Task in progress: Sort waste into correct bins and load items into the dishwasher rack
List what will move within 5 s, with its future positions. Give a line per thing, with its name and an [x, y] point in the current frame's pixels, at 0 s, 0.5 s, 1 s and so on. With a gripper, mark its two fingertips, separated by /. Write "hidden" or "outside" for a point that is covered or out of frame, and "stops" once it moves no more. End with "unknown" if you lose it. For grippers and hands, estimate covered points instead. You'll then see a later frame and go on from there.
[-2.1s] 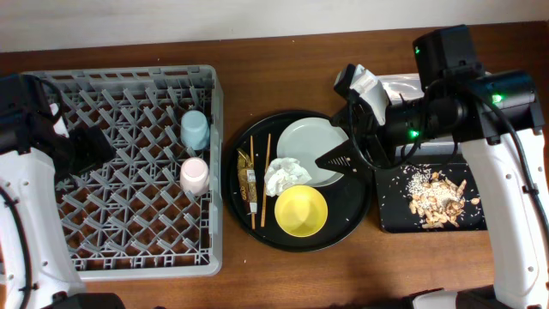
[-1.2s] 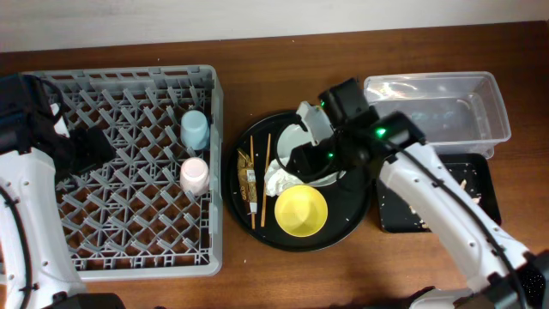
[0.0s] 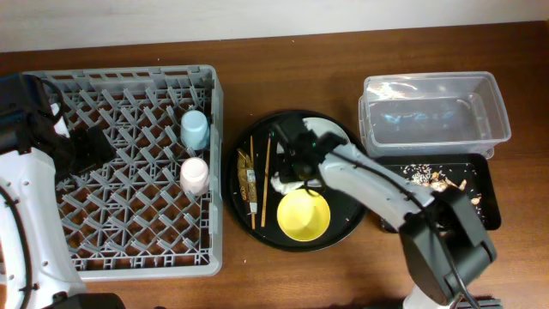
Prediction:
crumpled white napkin: [291, 177] [360, 112] [403, 119] [410, 124] stops
gold wrapper: [247, 179] [247, 179] [247, 179] [247, 179] [247, 179] hidden hidden hidden [439, 77] hidden hidden
robot's right gripper: [295, 168]/[295, 168] [377, 94]/[377, 94] [397, 98]/[434, 114] [340, 123]/[370, 122] [232, 204]/[254, 194] [238, 208]/[259, 199] [245, 205]/[255, 201] [261, 166]/[261, 166] [395, 96]/[395, 96] [418, 96]/[437, 116] [417, 120]/[443, 133]

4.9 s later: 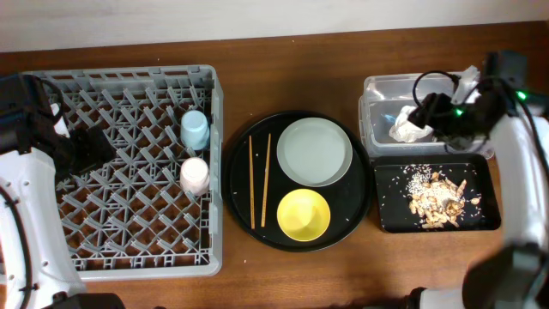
wooden chopstick: [266, 180] [266, 180] [266, 180] [266, 180] [266, 180] [266, 180] [266, 180] [267, 180] [267, 180] [226, 156] [155, 156]
robot's left gripper: [59, 180]/[107, 156] [58, 180]/[107, 156] [56, 163]/[103, 139] [201, 153]/[240, 155] [259, 159]/[276, 165] [262, 167]/[274, 169] [265, 177]/[274, 179] [267, 180]/[273, 181] [269, 180]/[269, 180] [218, 145]/[218, 145] [148, 150]/[148, 150]
robot's right gripper: [412, 118]/[435, 132] [413, 162]/[455, 182] stops

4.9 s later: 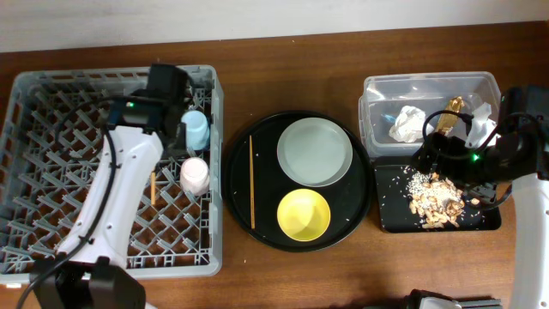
robot's left gripper: [153, 148]/[153, 148] [157, 157]/[157, 157] [147, 158]/[159, 158] [142, 132]/[160, 131] [145, 128]/[159, 124] [144, 131]/[157, 129] [146, 131]/[146, 131] [139, 107]/[139, 107] [152, 118]/[152, 118] [138, 109]/[159, 110] [155, 104]/[175, 104]

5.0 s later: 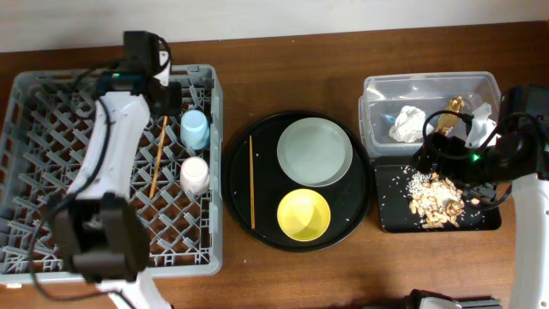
wooden chopstick: [160, 153] [154, 150] [133, 139] [151, 172] [154, 179] stops
wooden chopstick: [252, 182] [252, 182] [252, 182] [252, 182] [252, 182] [252, 182] [254, 182] [257, 182] [259, 181] [186, 147] [135, 149]
robot's left gripper: [155, 104]/[175, 104] [154, 114]/[154, 114] [133, 94]/[133, 94] [125, 115]/[168, 116] [173, 113]/[216, 114] [256, 160]/[268, 162] [250, 182]/[263, 183] [251, 184]/[263, 186] [260, 187]/[260, 187] [191, 143]/[191, 143] [135, 152]/[135, 152]

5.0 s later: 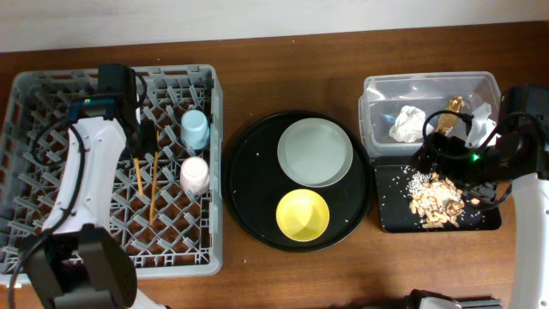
wooden chopstick: [135, 149] [133, 163] [133, 163] [133, 163] [133, 163] [133, 163] hidden [133, 163] stops
yellow bowl: [302, 215] [302, 215] [302, 215] [302, 215] [302, 213] [303, 210] [238, 76] [190, 78] [169, 95] [160, 112] [160, 112]
robot's left gripper: [135, 152]/[135, 152] [140, 158]/[164, 155] [256, 165]/[273, 172] [320, 213]/[331, 222] [325, 226]/[332, 232] [323, 226]/[323, 226] [250, 74]/[250, 74] [189, 70]/[189, 70] [161, 88]/[160, 82] [115, 116]/[109, 88] [145, 72]/[146, 71]

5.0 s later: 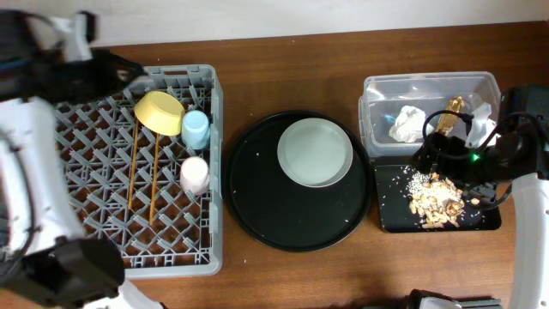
pale gray plate: [315, 152] [315, 152] [315, 152] [315, 152] [315, 152] [314, 154] [307, 162] [299, 169] [299, 169] [298, 168] [294, 167]
robot's left gripper: [145, 72]/[146, 71] [173, 99]/[173, 99] [142, 112]/[142, 112] [241, 94]/[266, 99] [307, 145]/[329, 153] [329, 173]/[329, 173] [282, 184]/[282, 184] [277, 165]/[279, 166] [330, 165]/[350, 172] [327, 177]/[344, 184] [331, 178]/[331, 178]

